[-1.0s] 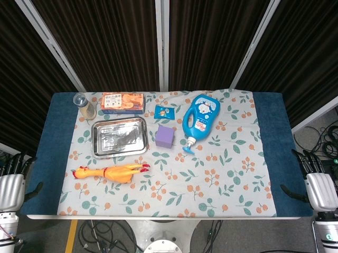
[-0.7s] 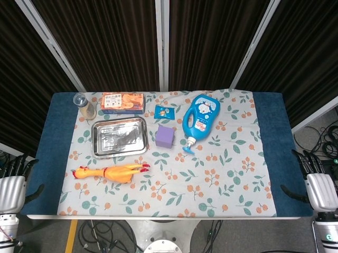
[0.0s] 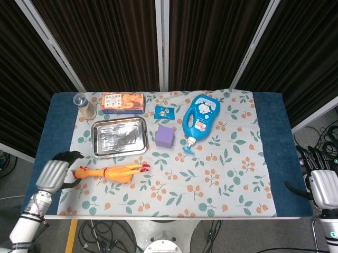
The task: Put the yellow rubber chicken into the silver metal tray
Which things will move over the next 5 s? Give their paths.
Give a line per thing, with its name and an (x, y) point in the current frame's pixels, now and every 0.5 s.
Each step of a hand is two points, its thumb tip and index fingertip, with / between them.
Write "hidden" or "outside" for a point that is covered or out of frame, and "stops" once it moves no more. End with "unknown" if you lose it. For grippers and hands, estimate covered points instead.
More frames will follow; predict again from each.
yellow rubber chicken: (113, 173) (113, 173) (113, 173) (113, 172) (114, 168) (124, 172) (148, 160) (162, 151) stops
left robot hand: (81, 179)/(84, 157) (99, 177)/(103, 159) (100, 180)/(103, 164) (100, 178)/(101, 170) (100, 179)/(99, 171) (106, 180)/(106, 172) (131, 167)/(132, 159) (144, 160)/(144, 150) (148, 157)/(147, 147) stops
right robot hand: (285, 182)/(296, 146) (285, 180)/(296, 145) (285, 181)/(296, 145) (285, 181)/(296, 145) (284, 180)/(295, 145) (261, 182)/(265, 145) (222, 180)/(211, 146) (197, 166)/(180, 136) (185, 159)/(170, 135) (181, 157)/(168, 139) (179, 161)/(167, 143)

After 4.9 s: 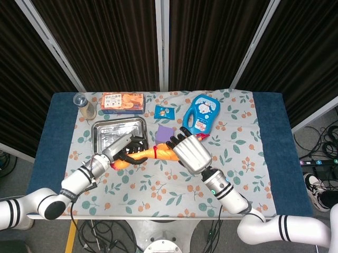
yellow rubber chicken: (164, 151) (166, 151) (164, 150) (164, 153) (163, 158) (159, 153) (145, 144) (128, 134) (124, 132) (122, 131) (117, 132)
left robot hand: (147, 158)/(147, 149) (148, 158)/(147, 149) (147, 159)/(147, 149) (147, 158)/(146, 149) (146, 159)/(146, 150) (142, 157)/(141, 149) (129, 151)/(127, 143) (114, 142)/(112, 134) (111, 140)/(109, 133) (109, 142)/(107, 129) (109, 146)/(105, 117)
right robot hand: (179, 161)/(166, 143) (180, 160)/(168, 142) (180, 158)/(163, 129) (178, 163)/(165, 142) (175, 169)/(164, 151) (182, 166)/(166, 138) (202, 160)/(189, 125) (228, 156)/(222, 117) (240, 154)/(237, 114) (245, 153)/(245, 113) (248, 153)/(249, 112)

